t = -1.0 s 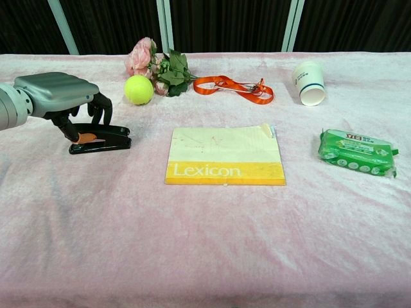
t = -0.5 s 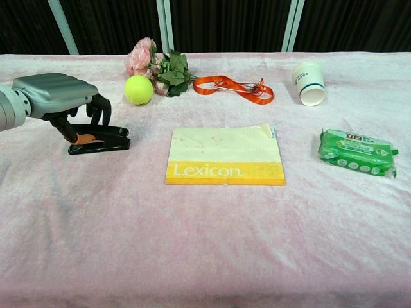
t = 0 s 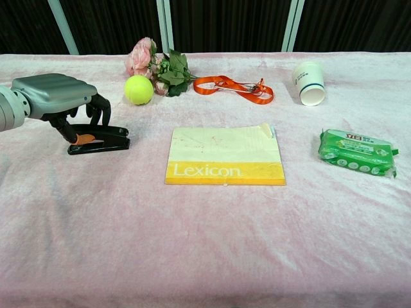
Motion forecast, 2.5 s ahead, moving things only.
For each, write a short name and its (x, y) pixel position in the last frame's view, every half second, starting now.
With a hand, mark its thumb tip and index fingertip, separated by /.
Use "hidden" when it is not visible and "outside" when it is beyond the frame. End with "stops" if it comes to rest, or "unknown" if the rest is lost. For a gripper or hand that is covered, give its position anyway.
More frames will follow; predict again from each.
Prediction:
black stapler: (98, 139) (100, 129) (153, 109) (205, 124) (210, 140) (210, 140)
robot hand: (94, 137)/(105, 126) (94, 127)/(106, 116) (147, 105)/(158, 93) (204, 122)/(214, 110) (208, 138)/(222, 119) (207, 132)/(231, 90)

